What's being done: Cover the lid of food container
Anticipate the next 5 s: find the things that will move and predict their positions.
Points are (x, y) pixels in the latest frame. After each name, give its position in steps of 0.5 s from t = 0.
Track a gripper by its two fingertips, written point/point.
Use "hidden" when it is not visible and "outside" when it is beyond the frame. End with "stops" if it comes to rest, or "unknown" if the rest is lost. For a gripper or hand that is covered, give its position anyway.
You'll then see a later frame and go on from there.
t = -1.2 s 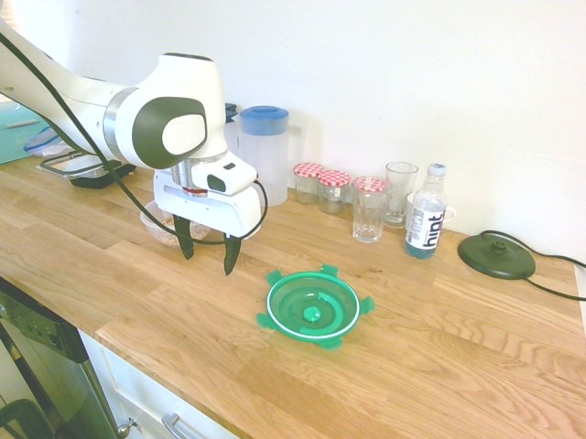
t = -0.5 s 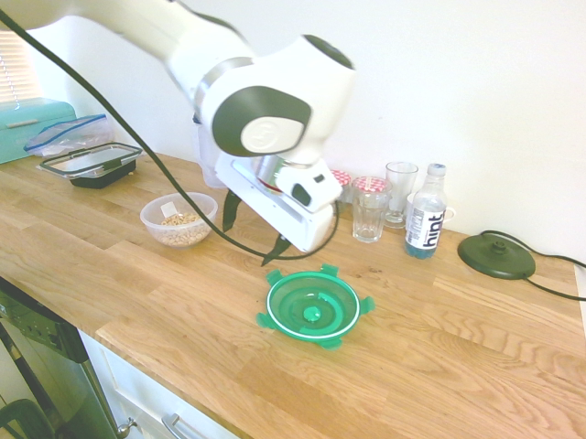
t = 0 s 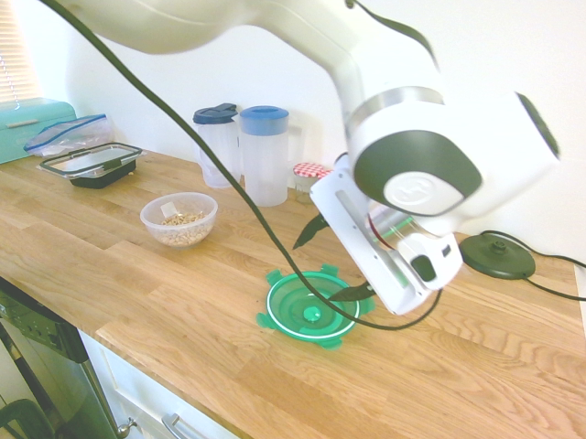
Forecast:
green round lid: (313, 306) (313, 306) (313, 306) (313, 306) (311, 305) (310, 300) (309, 296) (311, 268) (315, 205) (295, 175) (260, 160)
gripper: (334, 300)/(306, 255) (374, 341)/(347, 293) (353, 336)/(328, 292) (339, 334)/(316, 292) (333, 333)/(318, 306) (329, 327)/(323, 315) (326, 320)/(326, 319) (357, 272)/(357, 272) (347, 184)/(347, 184) (322, 141)/(322, 141) (269, 113)/(269, 113)

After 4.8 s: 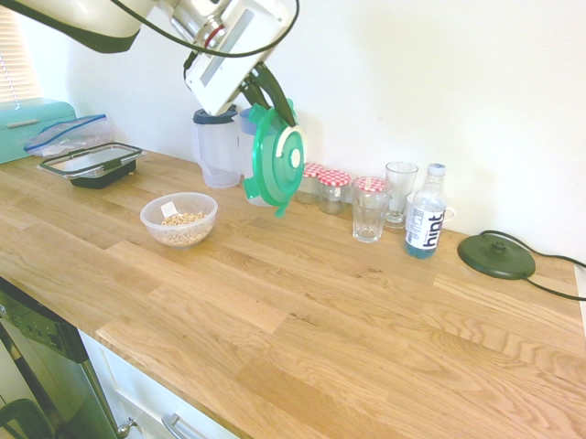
green round lid: (276, 158) (235, 162) (195, 165) (170, 171) (174, 182) (173, 189) (171, 191) (168, 192) (166, 193) (165, 201) (165, 206)
gripper: (290, 121)/(290, 121) (224, 112)/(224, 112) (165, 126)/(165, 126) (154, 145)/(154, 145) (160, 153)/(160, 153) (159, 159)/(159, 159) (159, 162)/(159, 162) (156, 163)/(156, 163) (149, 172)/(149, 172) (129, 177)/(128, 188) (102, 176)/(94, 196)

